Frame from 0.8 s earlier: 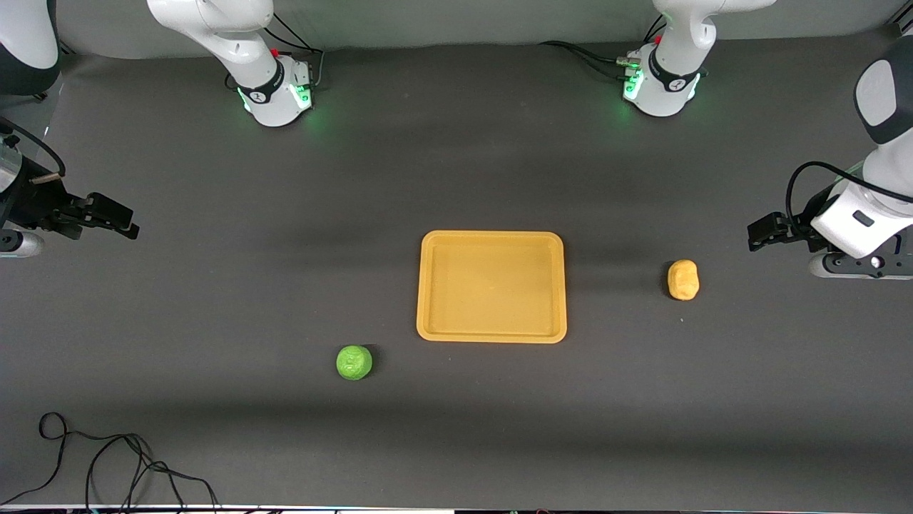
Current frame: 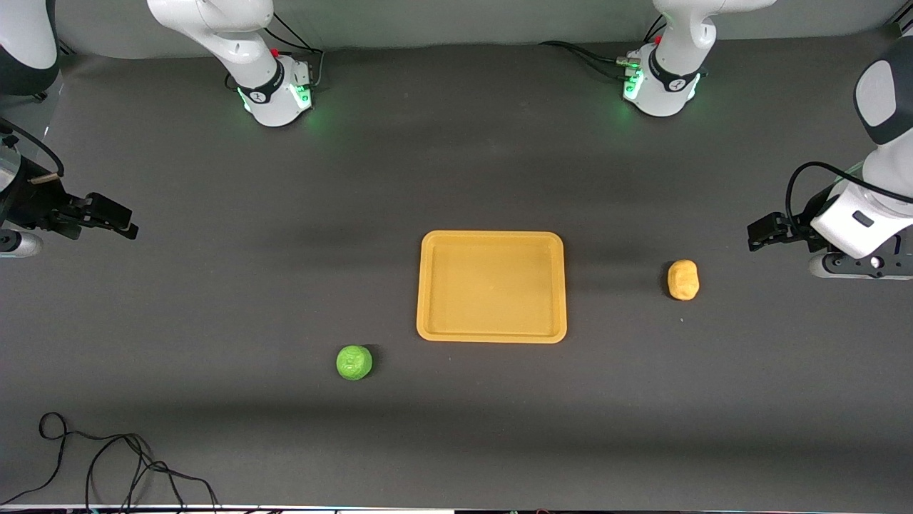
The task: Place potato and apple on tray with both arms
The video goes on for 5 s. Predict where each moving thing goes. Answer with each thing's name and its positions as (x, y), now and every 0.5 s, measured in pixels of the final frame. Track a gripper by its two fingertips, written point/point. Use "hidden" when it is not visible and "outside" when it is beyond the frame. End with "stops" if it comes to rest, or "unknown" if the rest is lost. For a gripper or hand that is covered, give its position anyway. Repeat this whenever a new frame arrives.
yellow potato: (683, 280) (683, 280) (683, 280) (683, 280) (683, 280) (683, 280) (683, 280) (683, 280) (683, 280) (641, 275) (615, 273)
robot's left gripper: (753, 246)/(808, 247) (749, 245)/(803, 246) (747, 245)/(801, 246) (748, 255)/(802, 256) (749, 251)/(804, 252) (758, 246)/(815, 247) (745, 246)/(799, 248) (678, 265)/(719, 268) (660, 279)/(696, 282) (669, 277)/(694, 278) (550, 277)/(575, 276)
robot's right gripper: (81, 234)/(133, 234) (81, 234)/(134, 234) (81, 234)/(134, 234) (91, 234)/(143, 233) (135, 245)/(187, 243) (176, 277)/(228, 276) (258, 276)/(310, 276) (265, 280)/(317, 281) (289, 306)/(337, 307) (307, 325)/(351, 326) (315, 350)/(355, 353)

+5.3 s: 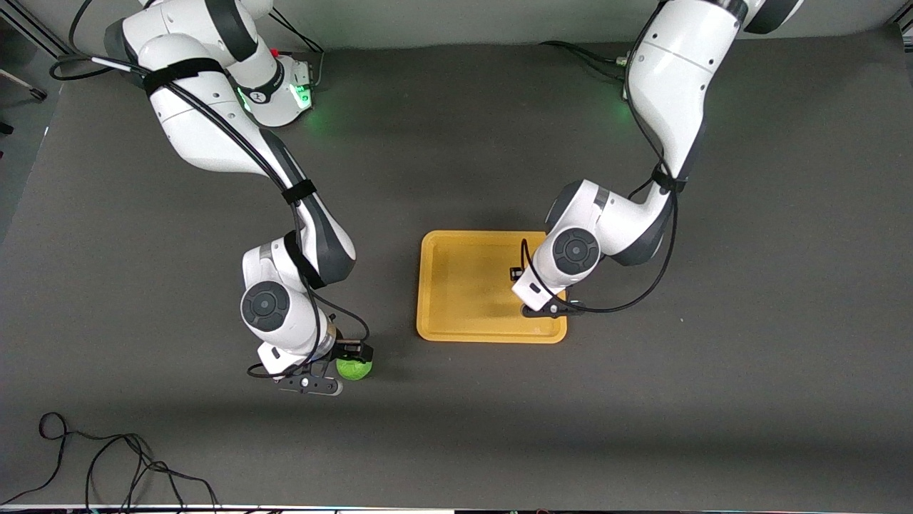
green apple: (354, 363) (352, 363) (347, 361) (308, 315) (389, 249) (462, 251) (483, 279) stops
robot's left gripper: (524, 278)/(547, 276) (524, 281)/(553, 279) (533, 286)/(573, 282) (604, 269)/(655, 263) (667, 255)/(724, 252) (730, 249)/(790, 254) (792, 237)/(850, 246) (783, 239)/(841, 248) (778, 237)/(836, 243) stops
robot's right gripper: (323, 356)/(362, 360) (328, 358)/(365, 362) (334, 357)/(361, 360) (287, 315)/(320, 319) (357, 241)/(392, 246) (458, 242)/(489, 250) (468, 274)/(494, 280) (468, 279)/(494, 285) (460, 273)/(500, 283) (372, 226)/(424, 236) (201, 227)/(259, 229)

